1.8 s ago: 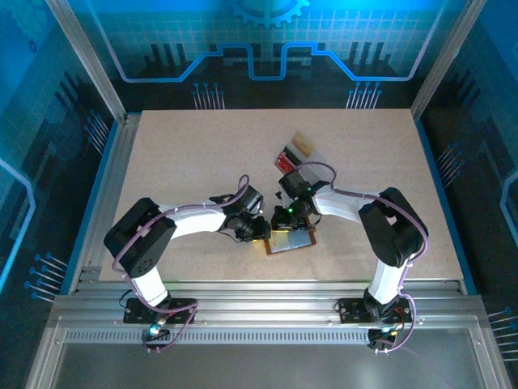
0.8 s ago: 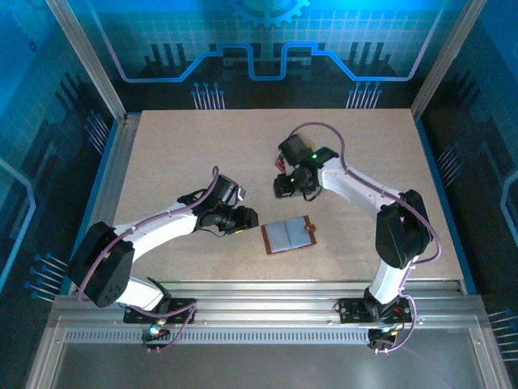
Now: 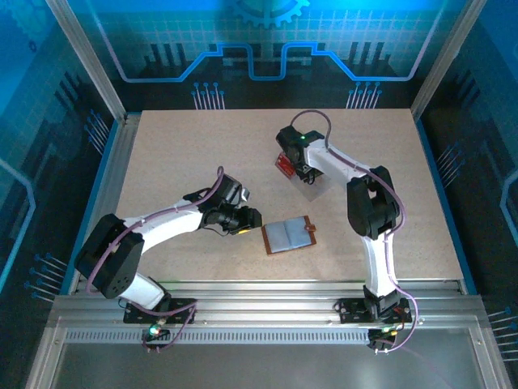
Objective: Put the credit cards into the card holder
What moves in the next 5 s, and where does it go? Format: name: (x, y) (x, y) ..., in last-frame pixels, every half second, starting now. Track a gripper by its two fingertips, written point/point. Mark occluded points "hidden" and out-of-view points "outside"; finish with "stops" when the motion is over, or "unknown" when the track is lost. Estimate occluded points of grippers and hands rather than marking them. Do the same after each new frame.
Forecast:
clear plastic card box: (306, 165) (308, 164) (310, 163) (311, 162) (313, 160) (315, 157) stops
pale pink credit card: hidden hidden hidden hidden hidden hidden (302, 202) (296, 220) (293, 229) (292, 231) (292, 233)
robot's left gripper: (250, 228)/(260, 225) (250, 228)/(260, 225) (250, 229)/(260, 226) (251, 229)/(261, 226) (251, 229)/(261, 226) (250, 229)/(262, 226) (261, 233)/(276, 233) (261, 238)/(273, 239) stops
robot's right gripper: (314, 175)/(326, 169) (317, 173)/(327, 168) (321, 170)/(327, 167) (322, 168)/(325, 166) (322, 168)/(322, 168) (314, 167)/(314, 167) (307, 206)/(307, 206) (300, 224)/(300, 224) (300, 228)/(300, 228) (298, 229)/(298, 229) (299, 237)/(299, 237)

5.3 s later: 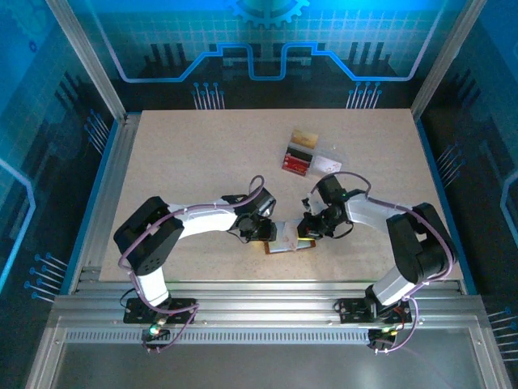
brown leather card holder: (289, 236) (289, 236) (289, 236) (289, 236) (289, 236) (289, 237) (288, 237) (279, 235) stops
pale pink credit card: (292, 234) (288, 235) (283, 236) (280, 236) (279, 236) (278, 237) (277, 237) (277, 237) hidden hidden hidden
robot's left gripper: (262, 238)/(271, 238) (261, 237)/(270, 237) (262, 238)/(270, 238) (262, 237)/(271, 237) (257, 236)/(267, 235) (260, 235)/(266, 235) (261, 240)/(266, 239) (261, 240)/(267, 238) (246, 243)/(253, 241) (232, 236)/(242, 232) (256, 222)/(266, 221)
robot's right gripper: (299, 237)/(299, 237) (295, 237)/(295, 237) (289, 235)/(289, 235) (284, 235)/(286, 235) (285, 229)/(294, 228) (300, 234)/(318, 229) (310, 228)/(310, 228) (269, 223)/(269, 223) (257, 229)/(257, 229) (245, 225)/(259, 224) (287, 215)/(297, 216)

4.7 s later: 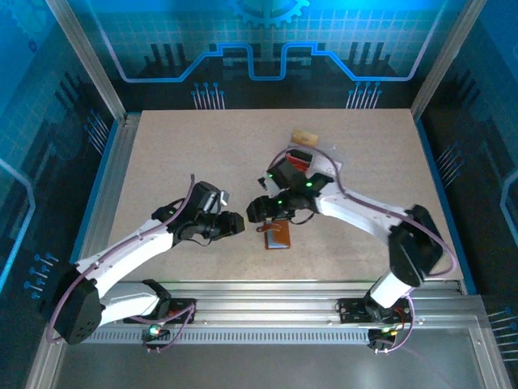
brown leather card holder: (277, 233) (277, 233) (273, 233) (271, 233) (278, 234) (290, 236) (302, 238) stops
robot's left gripper: (234, 231)/(243, 228) (276, 219)/(283, 219) (264, 236)/(271, 236) (260, 239)/(266, 238) (253, 239)/(263, 237) (239, 239)/(252, 235) (235, 237)/(250, 234) (275, 230)/(291, 230) (278, 238)/(294, 239) stops
robot's right gripper: (251, 218)/(267, 217) (301, 228)/(307, 229) (292, 231)/(303, 233) (275, 230)/(286, 232) (285, 225)/(285, 225) (324, 230)/(324, 230) (276, 221)/(289, 218) (324, 230)/(333, 231) (323, 233)/(328, 233) (323, 231)/(324, 231) (321, 231)/(321, 231)

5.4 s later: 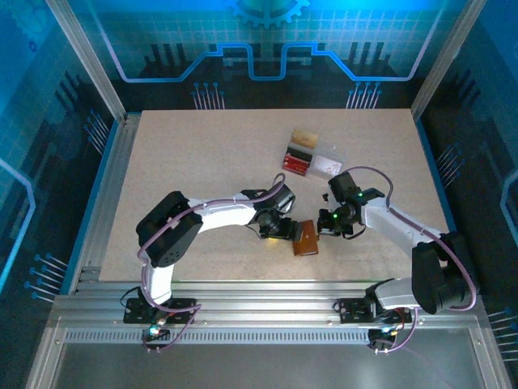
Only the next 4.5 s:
brown leather card holder: (304, 238) (304, 239) (305, 239) (305, 240) (305, 240) (305, 240) (310, 239) (318, 237) stops
robot's left gripper: (279, 237)/(296, 239) (279, 238)/(296, 241) (279, 238)/(297, 242) (278, 238)/(297, 242) (279, 238)/(297, 242) (278, 238)/(296, 241) (278, 236)/(296, 238) (204, 181)/(233, 176) (165, 181)/(194, 178) (160, 188)/(188, 184)
robot's right gripper: (321, 231)/(321, 231) (319, 230)/(319, 230) (316, 232)/(316, 232) (310, 236)/(310, 236) (308, 237)/(308, 237) (307, 237)/(307, 237) (307, 235)/(309, 236) (313, 175)/(342, 179) (356, 198)/(386, 203) (342, 184)/(370, 184)

